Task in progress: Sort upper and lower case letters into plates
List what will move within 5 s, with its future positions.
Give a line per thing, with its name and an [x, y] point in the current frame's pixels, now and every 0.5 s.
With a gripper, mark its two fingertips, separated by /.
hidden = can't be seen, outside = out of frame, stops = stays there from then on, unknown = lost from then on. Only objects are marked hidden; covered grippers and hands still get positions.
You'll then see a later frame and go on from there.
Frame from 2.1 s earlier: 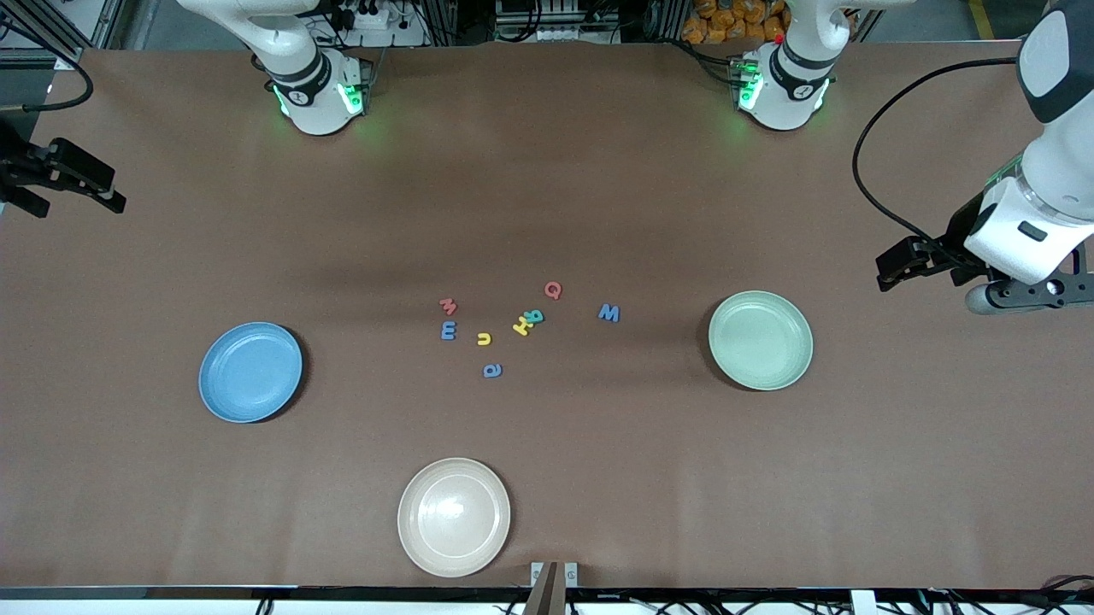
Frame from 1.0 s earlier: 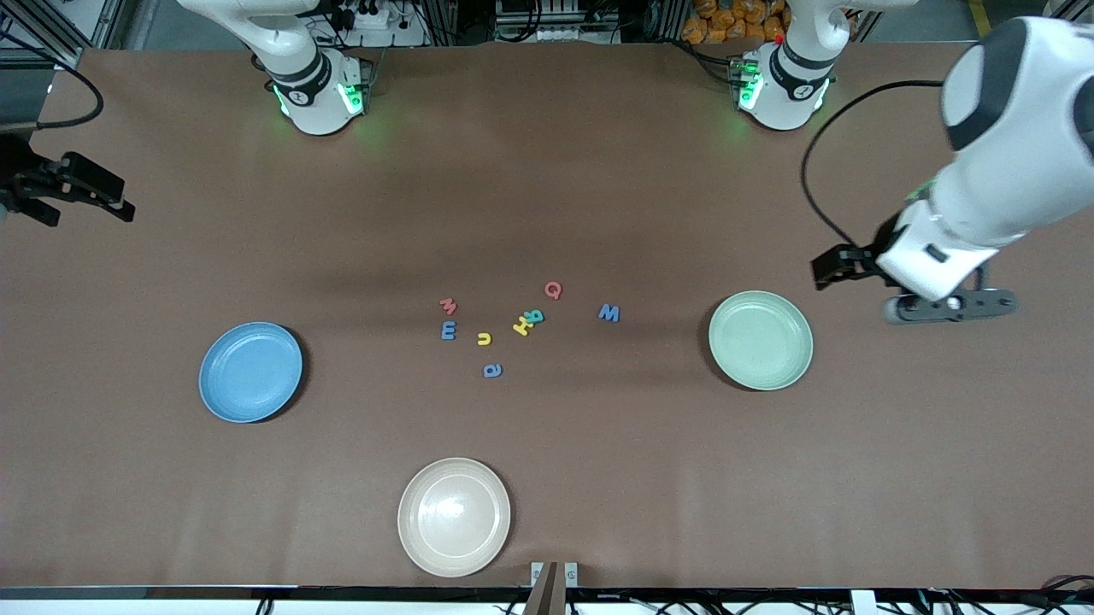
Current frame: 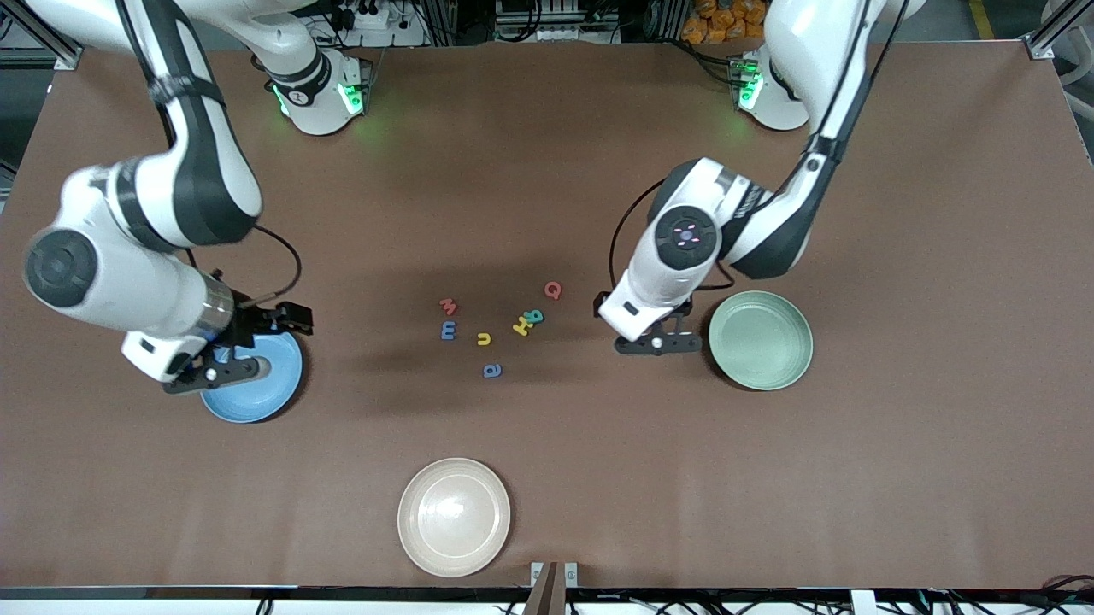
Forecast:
robot's left gripper: [610, 319]/[660, 318] [597, 328]/[643, 336] [586, 325]/[629, 333] [589, 319]/[631, 324] [591, 320]/[627, 323] [595, 320]/[617, 322] [598, 319]/[618, 321] [664, 313]/[684, 319] [703, 315]/[722, 323] [720, 318]/[743, 331] [678, 306]/[721, 324]
robot's right gripper: [257, 341]/[310, 330] [304, 355]/[353, 344] [374, 337]/[420, 328] [394, 337]/[439, 334] [416, 333]/[459, 333] [417, 332]/[459, 333] [420, 330]/[462, 332] [434, 332]/[452, 333] [426, 337]/[439, 338] [327, 350]/[341, 348] [246, 360]/[260, 355]

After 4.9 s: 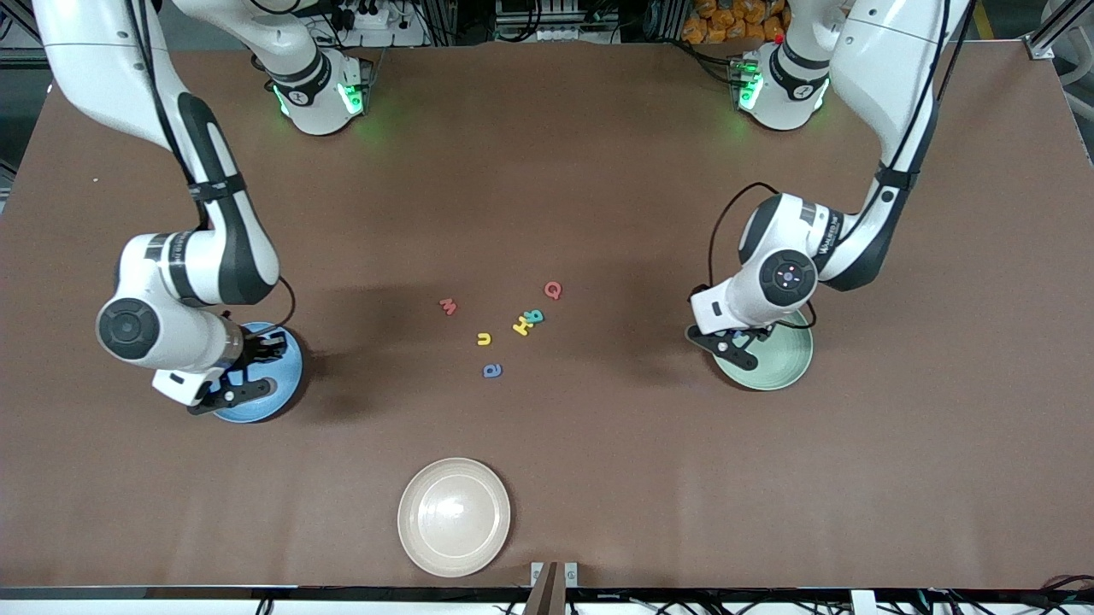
robot's left gripper: [699, 310]/[740, 331] [613, 299]/[659, 304] [551, 300]/[594, 288] [533, 310]/[570, 292] [535, 312]/[566, 296] [541, 309]/[570, 292] [543, 308]/[571, 289] [543, 308]/[568, 288] [539, 304]/[563, 284] stops
robot's right gripper: [262, 357]/[276, 353] [226, 372]/[245, 364] [216, 379]/[262, 358] [234, 381]/[279, 361] [271, 378]/[316, 362] [339, 357]/[385, 351] [380, 343]/[426, 345] [410, 335]/[455, 339] [387, 345]/[432, 350] [375, 350]/[420, 354] [354, 356]/[400, 358]

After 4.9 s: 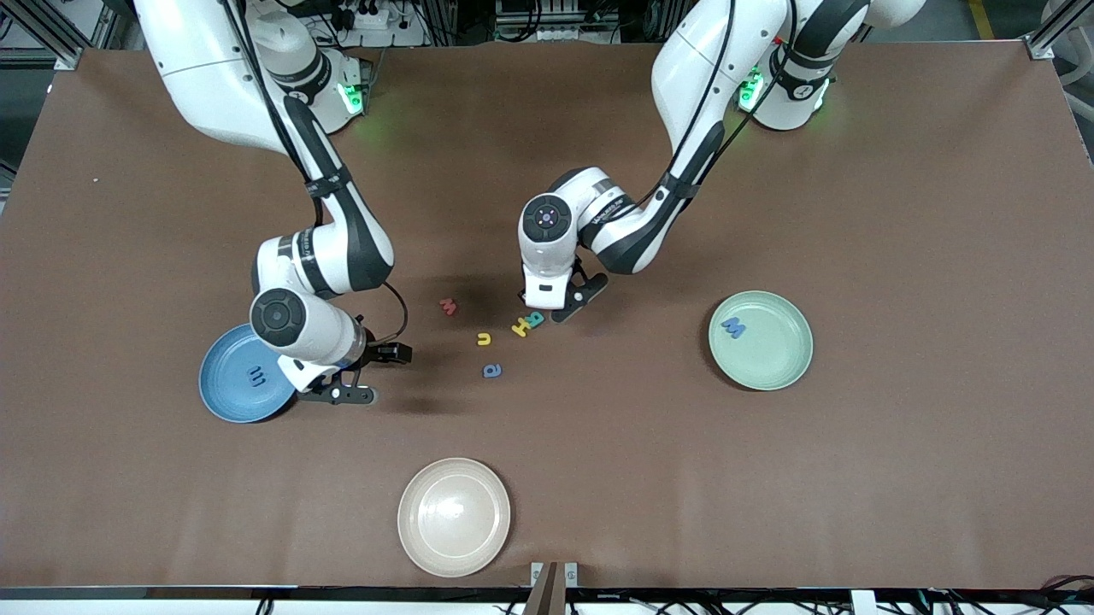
robot's left gripper: [543, 298]/[555, 288] [566, 297]/[580, 288] [652, 295]/[669, 289] [776, 316]/[795, 314] [756, 320]/[796, 315] [695, 321]/[741, 307] [680, 323]/[726, 308] [662, 322]/[707, 306] [617, 325]/[659, 305] [566, 319]/[614, 317] [538, 325]/[579, 349]
robot's right gripper: [357, 355]/[401, 357] [369, 351]/[414, 353] [420, 337]/[464, 341] [445, 328]/[488, 332] [453, 328]/[495, 334] [459, 333]/[501, 340] [459, 333]/[501, 340] [474, 337]/[490, 339] [461, 345]/[473, 347] [366, 358]/[380, 357] [274, 365]/[287, 362]

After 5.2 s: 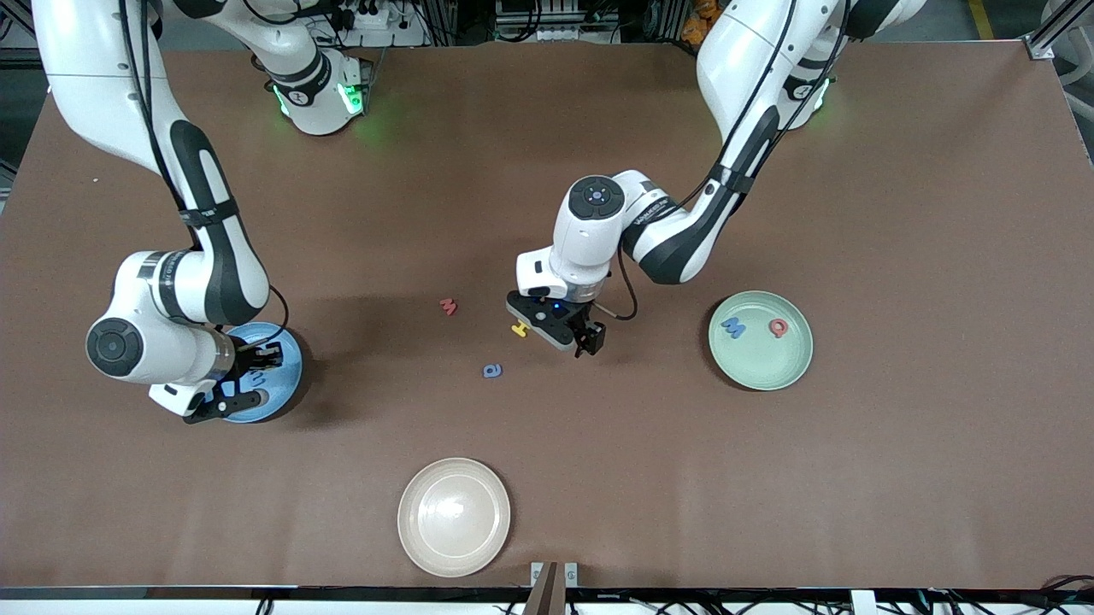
robot's left gripper: [539, 325]/[576, 354] [519, 324]/[549, 357] [519, 328]/[549, 360] [513, 309]/[544, 337] [521, 313]/[543, 333] [527, 320]/[537, 329] [554, 323]/[565, 331] [647, 334]/[660, 342] [742, 334]/[755, 342] [751, 334]/[766, 346] [733, 325]/[769, 351]
robot's right gripper: [264, 364]/[277, 360] [254, 364]/[284, 354] [245, 366]/[289, 352] [246, 366]/[290, 351] [246, 366]/[290, 351] [247, 366]/[291, 351] [255, 368]/[299, 352] [337, 382]/[378, 354] [414, 394]/[441, 354] [480, 378]/[495, 336] [480, 395]/[489, 351]

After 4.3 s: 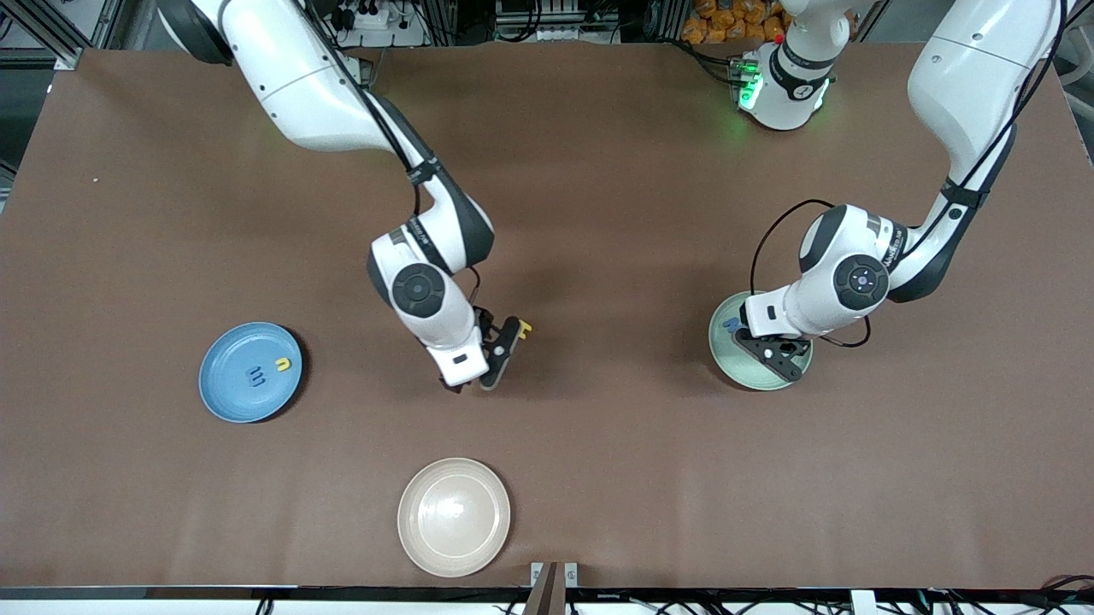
robot's left gripper: [750, 334]/[762, 343] [743, 328]/[773, 351] [711, 321]/[749, 344] [693, 327]/[732, 345] [678, 333]/[717, 349] [666, 332]/[705, 347] [664, 333]/[703, 349] [627, 331]/[669, 352] [558, 332]/[595, 356] [509, 320]/[544, 341] [511, 327]/[543, 344]
robot's right gripper: [464, 380]/[483, 338] [477, 391]/[488, 348] [482, 395]/[491, 352] [485, 393]/[493, 350] [487, 391]/[496, 348] [490, 387]/[496, 355] [493, 381]/[495, 368] [446, 390]/[450, 377] [328, 395]/[337, 382] [227, 367]/[238, 357] [217, 364]/[239, 347]

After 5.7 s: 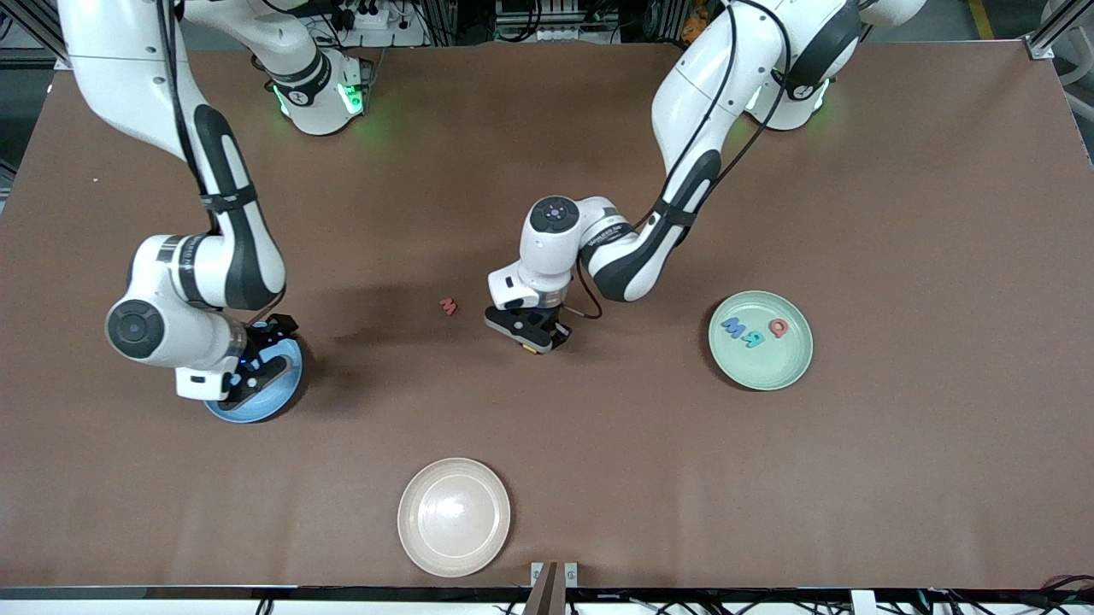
yellow uppercase H: [532, 345] hidden hidden hidden hidden hidden [761, 364] stops
red lowercase w: [448, 306] [448, 306] [448, 306] hidden hidden hidden hidden hidden [336, 352] [272, 354] [272, 348]
robot's left gripper: [523, 343]/[537, 350] [596, 365]/[611, 373] [730, 359]/[745, 371] [764, 362]/[778, 373] [752, 352]/[783, 379] [770, 357]/[811, 389] [801, 379]/[852, 403] [839, 395]/[900, 402] [876, 362]/[943, 364] [880, 306]/[953, 308] [901, 268]/[974, 268]
robot's right gripper: [252, 364]/[290, 335] [310, 363]/[345, 329] [370, 356]/[399, 318] [411, 343]/[437, 305] [422, 328]/[450, 296] [430, 318]/[460, 289] [434, 317]/[457, 294] [435, 316]/[445, 308] [330, 353]/[342, 347] [251, 350]/[264, 347] [234, 338]/[272, 330]

